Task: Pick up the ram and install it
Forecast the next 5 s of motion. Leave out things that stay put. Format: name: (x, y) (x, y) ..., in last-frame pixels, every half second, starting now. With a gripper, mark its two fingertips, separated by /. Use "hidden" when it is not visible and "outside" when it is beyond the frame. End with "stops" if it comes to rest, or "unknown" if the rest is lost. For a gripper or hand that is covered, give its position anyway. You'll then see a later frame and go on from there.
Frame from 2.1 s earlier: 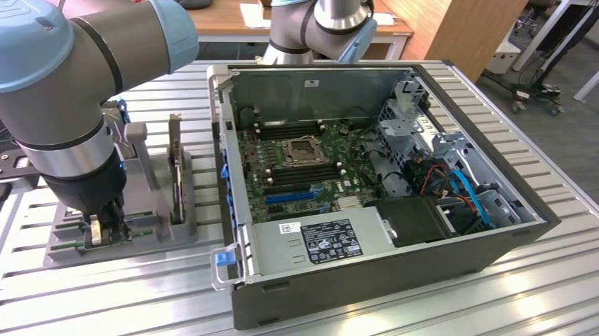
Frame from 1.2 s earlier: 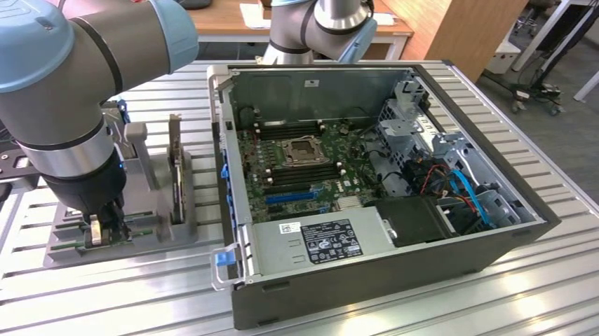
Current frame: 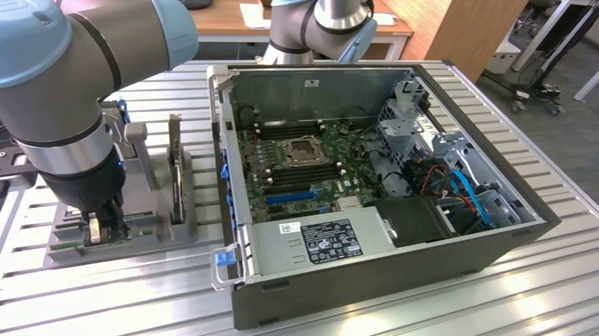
green RAM stick: (102, 242) (101, 240) (100, 239) (99, 237) (97, 235) (95, 232) (94, 229) (90, 225) (87, 220) (83, 216) (79, 210)
gripper: (120, 235)/(120, 236) (119, 234)/(119, 235) (118, 232)/(118, 233) (117, 231)/(117, 231) (116, 229)/(115, 229) (114, 226)/(114, 227) (112, 223)/(112, 224) (110, 219)/(110, 220) (107, 215)/(107, 216) (104, 210)/(104, 211) (101, 204)/(101, 205)

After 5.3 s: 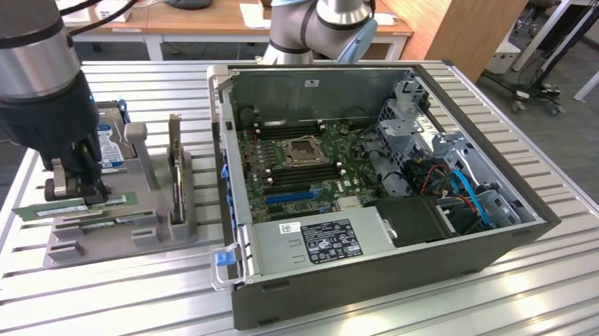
green RAM stick: (77, 206) (72, 201) (66, 193) (61, 186) (58, 179) (55, 173) (52, 167) (48, 161) (45, 156) (41, 150) (45, 149)
gripper: (99, 201)/(99, 202) (95, 194)/(95, 195) (90, 186)/(90, 187) (86, 178)/(86, 179) (82, 171)/(81, 172) (78, 165)/(77, 166) (73, 157)/(73, 158) (69, 151)/(69, 152) (66, 145)/(66, 146) stops

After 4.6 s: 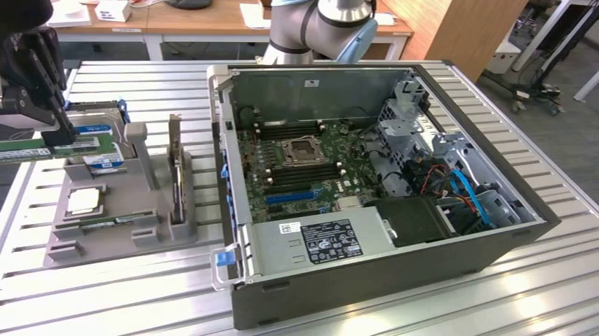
green RAM stick: (40, 149) (46, 149) (52, 148) (58, 148) (68, 147) (81, 146) (95, 145) (108, 144) (121, 143) (134, 142) (148, 141)
gripper: (64, 142)/(64, 143) (64, 142)/(64, 143) (70, 142)/(70, 143) (81, 141)/(80, 142) (93, 140)/(93, 141) (107, 139)/(106, 140) (122, 138)/(121, 139) (134, 137)/(134, 138) (146, 136)/(146, 137) (157, 136)/(157, 136) (170, 135)/(170, 135)

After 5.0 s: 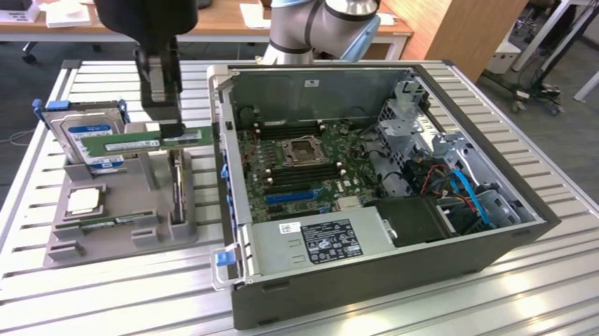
green RAM stick: (148, 141) (162, 140) (176, 139) (197, 138) (213, 136) (226, 135) (239, 135) (251, 134) (262, 132) (273, 132) (285, 131)
gripper: (170, 135)/(170, 135) (183, 134)/(183, 134) (198, 133)/(198, 133) (211, 132)/(211, 132) (233, 130)/(233, 131) (246, 129)/(246, 130) (258, 128)/(258, 129) (269, 127)/(269, 128) (280, 126)/(281, 127) (291, 126)/(291, 126) (302, 125)/(302, 125)

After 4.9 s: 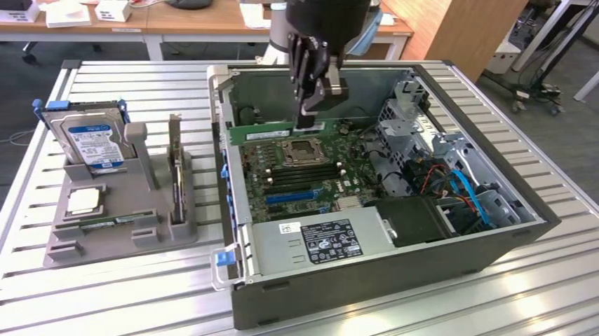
green RAM stick: (283, 131) (293, 130) (303, 129) (313, 129) (320, 128) (326, 128) (330, 128) (329, 126) (328, 123) (327, 119) (325, 116)
gripper: (299, 125)/(300, 126) (310, 124)/(310, 125) (320, 123)/(321, 124) (329, 123)/(330, 123) (337, 122)/(337, 123) (346, 121)/(346, 122) (349, 121)/(349, 122) (349, 120)/(349, 121) (346, 116)/(346, 117) (344, 112)/(344, 112) (342, 108)/(342, 109)

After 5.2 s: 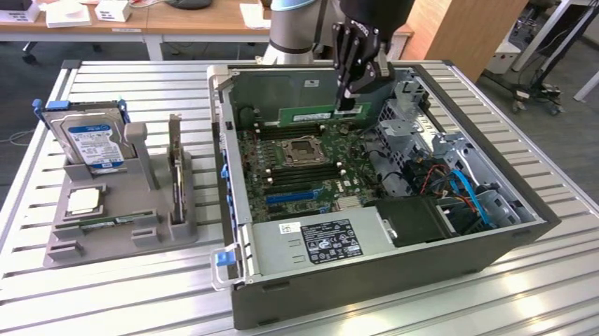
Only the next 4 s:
green RAM stick: (324, 115) (322, 112) (320, 109) (319, 106) (319, 103) (321, 103) (323, 102) stops
gripper: (341, 107)/(342, 108) (340, 104)/(340, 105) (338, 101)/(338, 101) (336, 98)/(337, 99) (335, 95)/(335, 96) (334, 93)/(334, 94) (333, 92)/(333, 93) (337, 92)/(337, 93) (343, 92)/(344, 93)

